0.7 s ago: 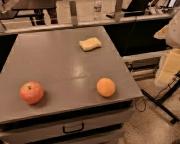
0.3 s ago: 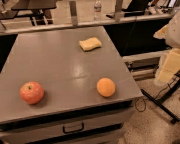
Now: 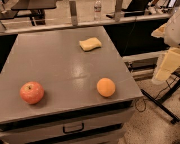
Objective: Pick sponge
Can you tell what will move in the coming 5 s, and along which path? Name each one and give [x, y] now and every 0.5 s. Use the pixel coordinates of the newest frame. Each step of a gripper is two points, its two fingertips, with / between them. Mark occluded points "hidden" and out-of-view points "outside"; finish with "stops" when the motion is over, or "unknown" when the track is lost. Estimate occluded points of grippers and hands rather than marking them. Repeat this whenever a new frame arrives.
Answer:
robot gripper: [156, 82]/[152, 34] [138, 67]/[133, 25] [121, 56]/[116, 20] [111, 49]/[107, 17] [110, 49]/[108, 19] [105, 51]/[109, 24] [101, 53]/[107, 28] [98, 54]/[106, 31] [96, 53]/[102, 36] [94, 52]/[97, 41] [94, 51]/[96, 43]

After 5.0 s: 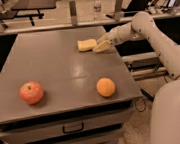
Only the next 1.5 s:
robot gripper: [94, 51]/[96, 43] [94, 48]/[96, 43] [95, 46]/[96, 42] [95, 44]/[96, 42]

